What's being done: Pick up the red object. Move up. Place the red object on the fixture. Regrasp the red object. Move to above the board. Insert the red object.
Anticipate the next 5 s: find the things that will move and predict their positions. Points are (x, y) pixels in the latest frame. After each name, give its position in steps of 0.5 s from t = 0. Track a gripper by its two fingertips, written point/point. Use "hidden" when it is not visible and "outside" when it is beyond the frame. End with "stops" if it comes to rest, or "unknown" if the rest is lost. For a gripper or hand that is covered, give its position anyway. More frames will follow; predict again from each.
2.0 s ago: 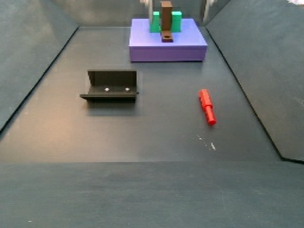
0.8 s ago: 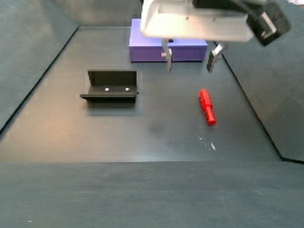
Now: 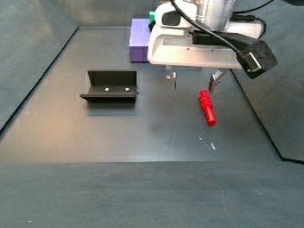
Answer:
red stepped peg: (207, 106) (207, 106) (207, 106) (207, 106) (208, 107) (210, 107) (210, 108) (212, 109) (214, 103) (212, 87) (188, 45)
gripper: (173, 89)/(207, 91) (179, 91)/(213, 93) (185, 95)/(219, 96) (189, 97)/(223, 98) (190, 98)/(223, 99) (199, 99)/(215, 99) (199, 99)/(214, 100) (199, 100)/(215, 101) (203, 89)/(220, 90) (198, 78)/(216, 78) (175, 37)/(193, 35)

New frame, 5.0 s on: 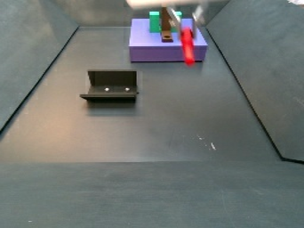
red stepped peg: (188, 45) (167, 18) (159, 16) (145, 16) (133, 33) (122, 59) (117, 64) (112, 69) (108, 73) stops
gripper: (175, 37)/(193, 35) (157, 8)/(177, 7) (150, 2)/(168, 3) (137, 1)/(155, 2) (124, 20)/(142, 22) (114, 45)/(131, 47) (104, 54)/(120, 55) (100, 62)/(115, 63) (100, 63)/(115, 64) (89, 61)/(122, 62) (77, 43)/(111, 42)

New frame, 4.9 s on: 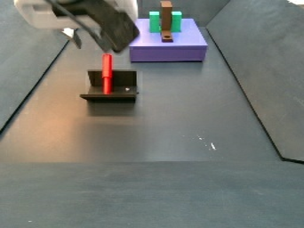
gripper: (79, 45)/(114, 44) (66, 40)/(101, 37) (61, 40)/(97, 38) (55, 44)/(92, 47) (59, 43)/(95, 48) (66, 45)/(103, 49) (73, 57)/(108, 61) (78, 60)/(113, 63) (83, 60)/(118, 63) (87, 65)/(121, 67) (94, 65)/(116, 66)

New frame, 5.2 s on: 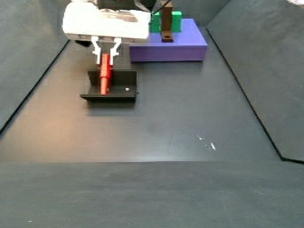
gripper: (97, 65)/(112, 66) (96, 65)/(112, 66) (95, 64)/(110, 66) (92, 55)/(108, 56) outside outside outside outside outside outside outside

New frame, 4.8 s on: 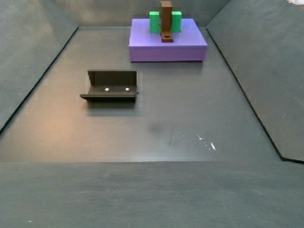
red stepped peg: hidden (166, 1) (167, 5) (167, 9) (165, 14) (166, 16) (167, 17) (168, 19) (167, 25) (166, 28) (166, 29)
gripper: outside outside outside outside/(173, 0) (156, 6)/(170, 7) (158, 8)/(171, 8) (159, 8)/(172, 8) (159, 10)/(173, 9) (160, 16)/(173, 15) (158, 21)/(171, 21) (158, 22)/(171, 21)

